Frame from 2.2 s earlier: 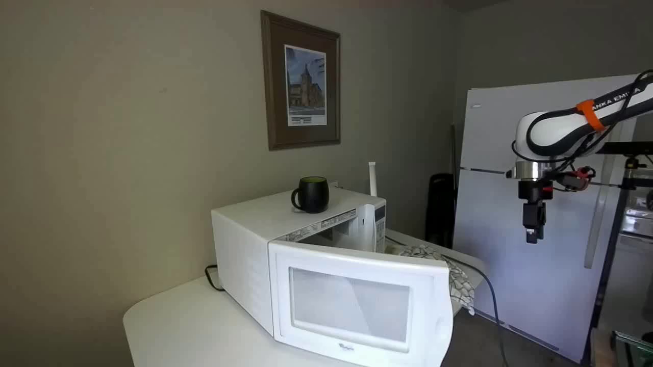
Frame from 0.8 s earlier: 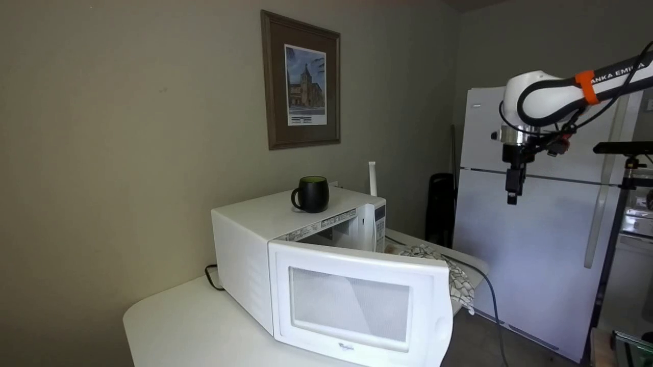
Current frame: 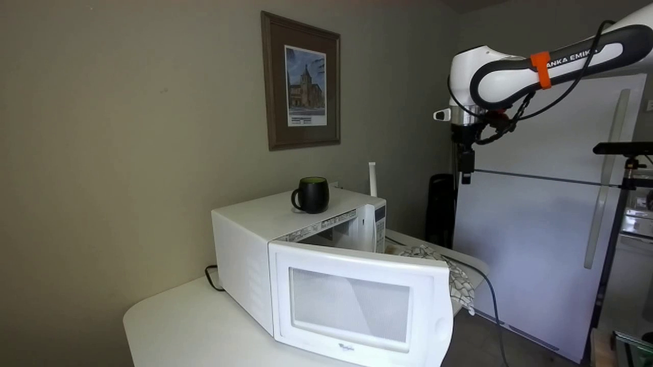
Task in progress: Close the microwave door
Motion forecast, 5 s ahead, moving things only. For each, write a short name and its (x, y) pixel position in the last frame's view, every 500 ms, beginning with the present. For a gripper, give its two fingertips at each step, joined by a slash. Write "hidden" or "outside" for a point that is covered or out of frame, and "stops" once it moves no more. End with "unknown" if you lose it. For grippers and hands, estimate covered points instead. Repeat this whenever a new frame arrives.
white microwave door: (359, 309) (359, 309) (359, 309) (359, 309) (359, 309) (359, 309) (359, 306) (358, 300) (354, 292) (350, 287) (348, 284)
gripper: (462, 171)/(466, 183) (461, 171)/(465, 183) (439, 193)/(448, 206) (440, 200)/(455, 215) (434, 216)/(448, 234) (436, 239)/(448, 263) (429, 240)/(439, 266) (427, 240)/(436, 266) (434, 225)/(440, 252) (442, 215)/(437, 237) (441, 224)/(434, 245)

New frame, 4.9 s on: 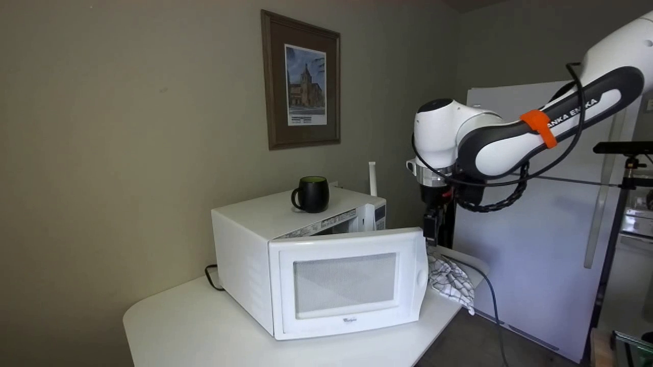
white microwave door: (347, 283) (350, 285) (350, 285) (347, 283) (346, 282) (342, 279) (334, 275) (330, 273) (328, 272) stops
gripper: (439, 223)/(432, 243) (447, 220)/(436, 243) (440, 224)/(432, 249) (441, 214)/(433, 238) (439, 215)/(431, 238) (435, 211)/(424, 234) (428, 206)/(411, 225) (408, 202)/(390, 220) (396, 213)/(375, 225) (393, 212)/(371, 220) (390, 217)/(369, 222)

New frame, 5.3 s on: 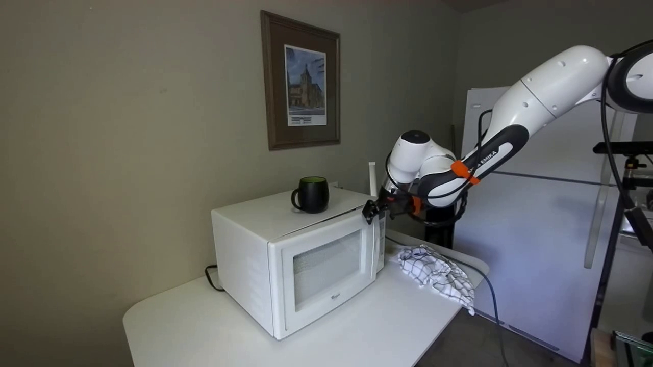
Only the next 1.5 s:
gripper: (390, 217)/(369, 222) (383, 216)/(364, 222) (377, 217)/(360, 223) (374, 216)/(358, 224)

